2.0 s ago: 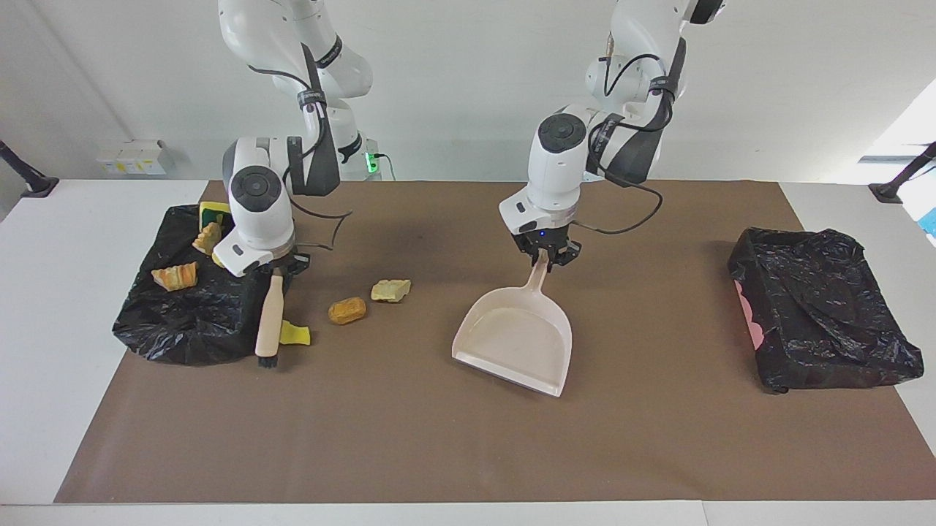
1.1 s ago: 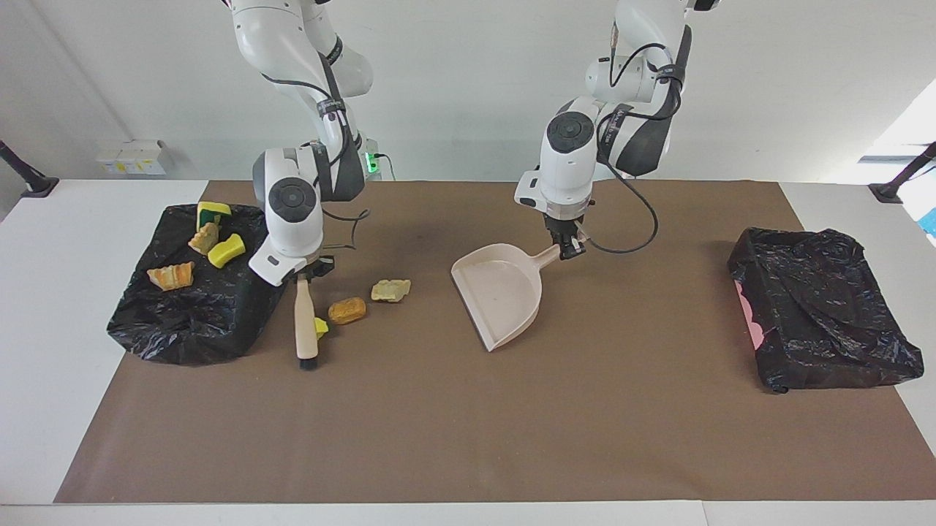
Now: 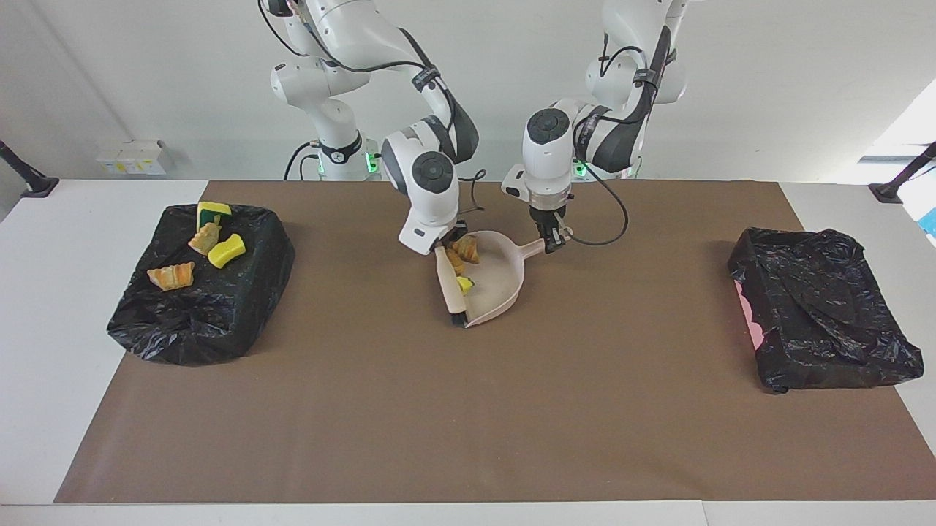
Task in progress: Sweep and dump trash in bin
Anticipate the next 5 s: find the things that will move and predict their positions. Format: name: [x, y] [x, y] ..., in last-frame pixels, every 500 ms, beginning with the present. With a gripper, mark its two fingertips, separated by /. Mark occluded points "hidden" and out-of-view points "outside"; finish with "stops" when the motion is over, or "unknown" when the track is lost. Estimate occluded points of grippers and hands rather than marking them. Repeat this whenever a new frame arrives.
beige hand brush: [449, 282] [475, 275] [432, 271] [433, 242] [471, 229] [495, 228] [500, 228] stops
pale pink dustpan: [487, 276] [487, 276] [501, 278] [557, 276] [667, 264] [768, 256] [844, 257] [893, 258] [902, 256] [892, 242] [818, 252]
yellow sponge piece: [461, 283] [501, 277] [514, 280] [571, 279] [682, 267] [784, 258] [863, 258] [907, 260] [877, 268] [856, 278] [853, 286]
orange-brown bread piece: [455, 260] [480, 257] [492, 261] [547, 259] [652, 245] [745, 239] [812, 243] [841, 256] [797, 283] [785, 285] [785, 285]
pale yellow food scrap: [468, 250] [487, 247] [501, 248] [558, 246] [661, 232] [753, 224] [821, 229] [851, 240] [796, 258] [772, 253] [772, 253]
robot's left gripper: [545, 243]/[550, 252] [545, 244]/[550, 254] [550, 247]/[554, 257] [623, 252]/[627, 263] [743, 238]/[750, 250] [875, 210]/[887, 220] outside outside outside outside [887, 184]/[902, 194]
robot's right gripper: [438, 248]/[447, 246] [453, 245]/[463, 243] [418, 238]/[428, 237] [414, 198]/[425, 197] [462, 191]/[472, 190] [494, 198]/[503, 197] [498, 199]/[513, 199] [488, 188]/[524, 188] [457, 183]/[499, 180] [394, 195]/[440, 185] [299, 212]/[350, 203]

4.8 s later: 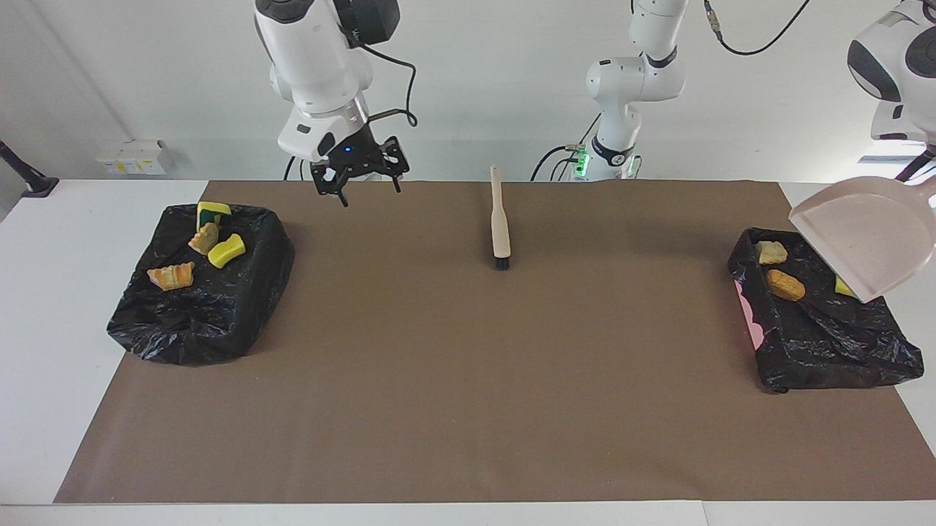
pale pink dustpan: [870, 232] [764, 272] [683, 304] [597, 338] [539, 360] [504, 373] stops
robot's left gripper: outside [822, 201]/[837, 210] [682, 241]/[697, 246] [556, 281]/[570, 282] [511, 298]/[525, 298] [497, 306]/[510, 307] [490, 306]/[521, 308] [540, 282]/[585, 283] [636, 215]/[688, 218] [704, 168]/[760, 170] [714, 169]/[770, 173]
robot's right gripper: [351, 202]/[398, 190] [255, 218]/[309, 214] [208, 204]/[262, 204] [196, 195]/[250, 197] [201, 195]/[255, 197] [206, 189]/[258, 191] stops

